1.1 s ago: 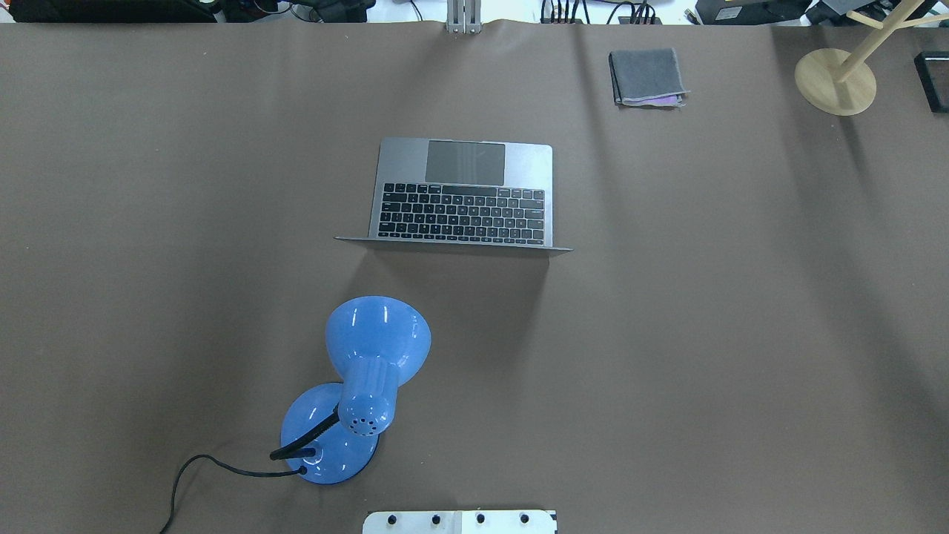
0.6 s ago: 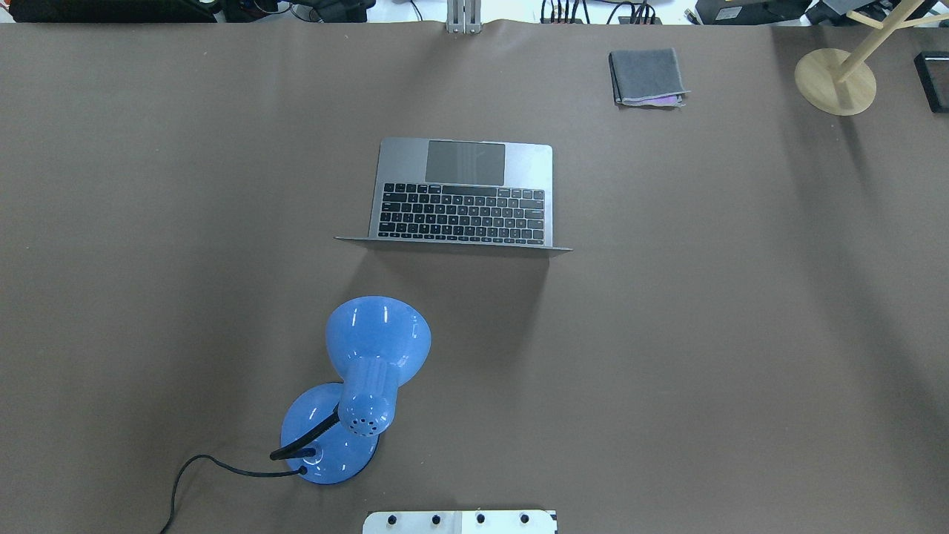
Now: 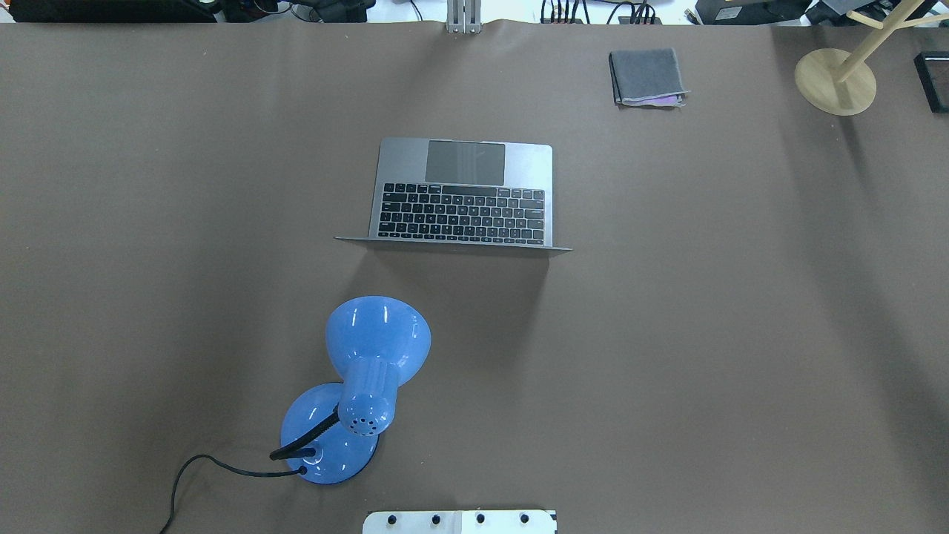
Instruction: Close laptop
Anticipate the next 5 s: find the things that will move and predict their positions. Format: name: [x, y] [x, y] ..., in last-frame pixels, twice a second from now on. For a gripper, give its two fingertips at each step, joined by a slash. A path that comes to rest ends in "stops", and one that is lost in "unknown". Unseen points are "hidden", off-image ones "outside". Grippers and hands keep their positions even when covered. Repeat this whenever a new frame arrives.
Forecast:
robot's left gripper: outside outside outside outside [146, 249]/[193, 238] [286, 282]/[286, 282] [337, 288]/[337, 288] [351, 272]/[351, 272] [356, 239]/[356, 239] [369, 213]/[369, 213] [371, 172]/[371, 172]
robot's right gripper: outside outside outside [911, 245]/outside [701, 276]/[758, 286] [624, 319]/[629, 320] [589, 307]/[589, 307] [571, 280]/[571, 280] [565, 259]/[565, 259] [556, 217]/[556, 217] [547, 154]/[547, 154]

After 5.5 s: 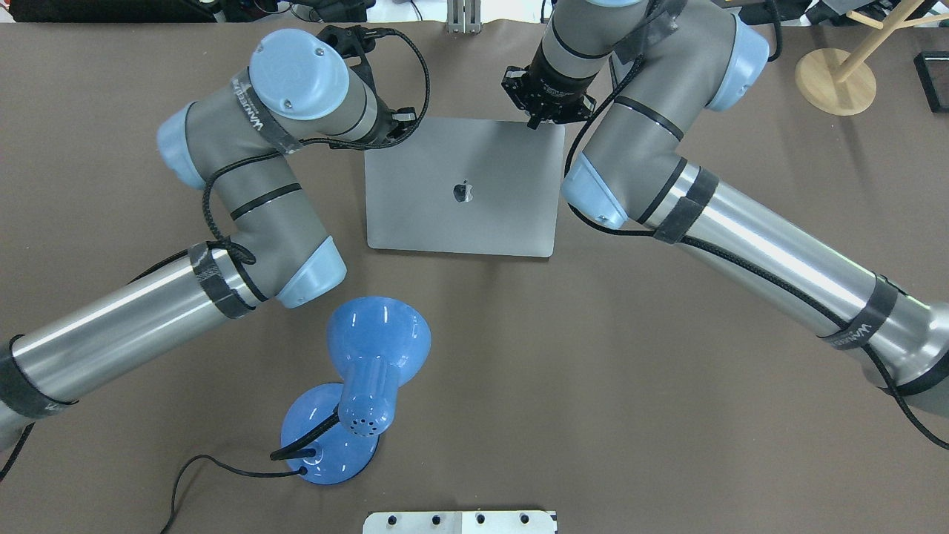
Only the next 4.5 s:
robot's left gripper: [390, 141]/[390, 141] [390, 144]/[390, 144] [392, 141]/[392, 141] [289, 102]/[289, 102] [33, 123]/[33, 123] outside outside outside outside outside
robot's right gripper: [532, 124]/[532, 124] [535, 131]/[535, 131] [533, 134]/[533, 134] [650, 85]/[650, 85] [916, 133]/[916, 133] outside outside outside outside outside

